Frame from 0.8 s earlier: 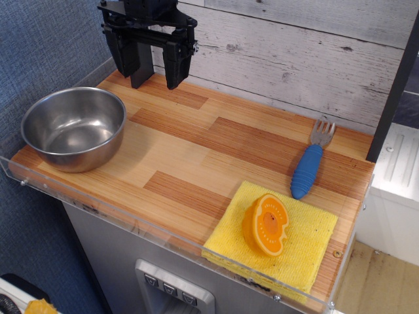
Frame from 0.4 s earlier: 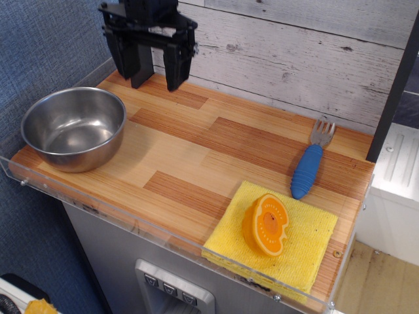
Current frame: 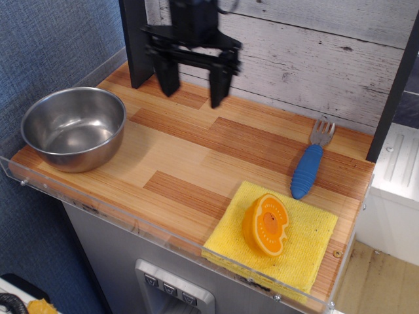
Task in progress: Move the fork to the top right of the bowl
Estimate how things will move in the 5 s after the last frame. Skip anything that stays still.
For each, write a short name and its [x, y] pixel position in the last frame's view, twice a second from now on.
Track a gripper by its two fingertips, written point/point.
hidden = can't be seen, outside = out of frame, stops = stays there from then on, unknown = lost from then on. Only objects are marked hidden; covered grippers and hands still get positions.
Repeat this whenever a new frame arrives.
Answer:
blue-handled fork: [311, 160] [311, 160] [311, 160] [311, 160] [309, 159] [306, 158] [302, 141] [261, 101] [210, 87] [194, 104] [188, 117]
black robot gripper: [168, 96]/[215, 108] [243, 123]/[291, 143] [272, 142]/[323, 160] [280, 160]/[331, 175] [279, 171]/[322, 184] [278, 179]/[311, 190] [275, 166]/[302, 175] [232, 124]/[258, 133] [179, 108]/[203, 117] [165, 123]/[187, 132] [160, 135]/[181, 144]

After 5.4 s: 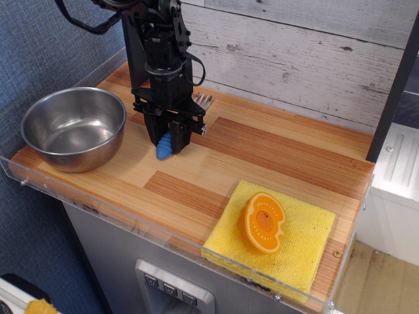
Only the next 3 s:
black robot gripper: [156, 145]/[177, 154] [156, 143]/[179, 152] [156, 141]/[188, 156] [159, 125]/[194, 139] [158, 112]/[196, 126] [156, 100]/[198, 113] [155, 92]/[199, 106]

